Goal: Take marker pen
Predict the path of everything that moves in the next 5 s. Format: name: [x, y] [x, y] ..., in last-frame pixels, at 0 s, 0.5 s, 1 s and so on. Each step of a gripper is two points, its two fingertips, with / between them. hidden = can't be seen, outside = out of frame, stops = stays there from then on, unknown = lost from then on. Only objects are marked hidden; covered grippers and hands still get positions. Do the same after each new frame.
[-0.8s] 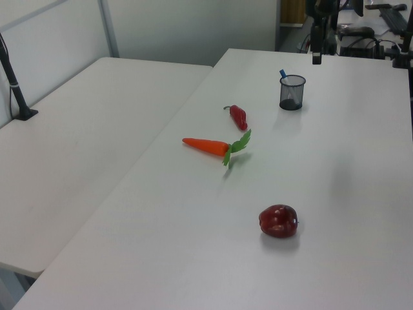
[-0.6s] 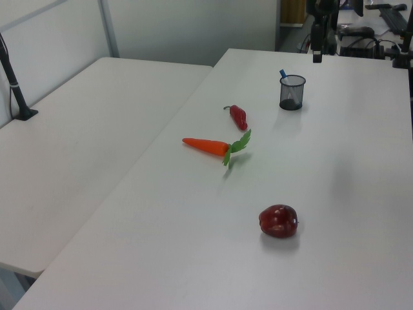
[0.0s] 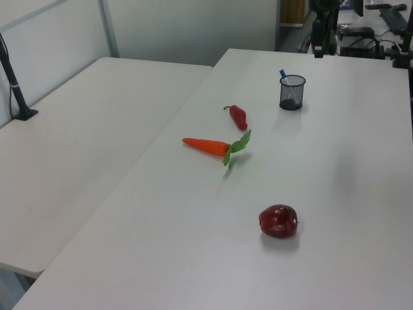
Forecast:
white marker pen with blue cap: [289, 87] [289, 87] [289, 87] [289, 87] [289, 87] [289, 85] [290, 72] [293, 54] [292, 58] [298, 90] [303, 124]
gripper: [325, 43]/[318, 57] [319, 33]/[307, 45] [303, 48]/[290, 58] [290, 65]/[280, 73] [286, 72]/[280, 77] [284, 73]/[281, 75] [283, 62]/[280, 64] [287, 36]/[284, 37] [284, 38]/[281, 40] [282, 75]/[280, 78] [287, 114]/[285, 117]

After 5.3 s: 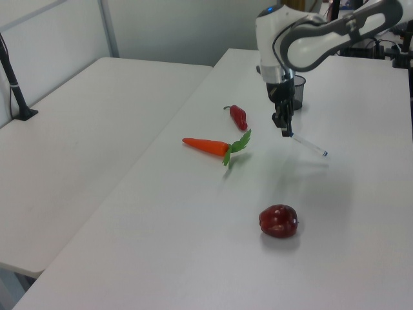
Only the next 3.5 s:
white marker pen with blue cap: [305, 143] [298, 151] [296, 155] stops
gripper: [288, 132]/[286, 135] [281, 140]/[278, 144] [280, 130]/[271, 144] [278, 104]/[269, 119] [310, 56]/[303, 69] [328, 36]/[322, 47] [324, 38]/[319, 50] unknown

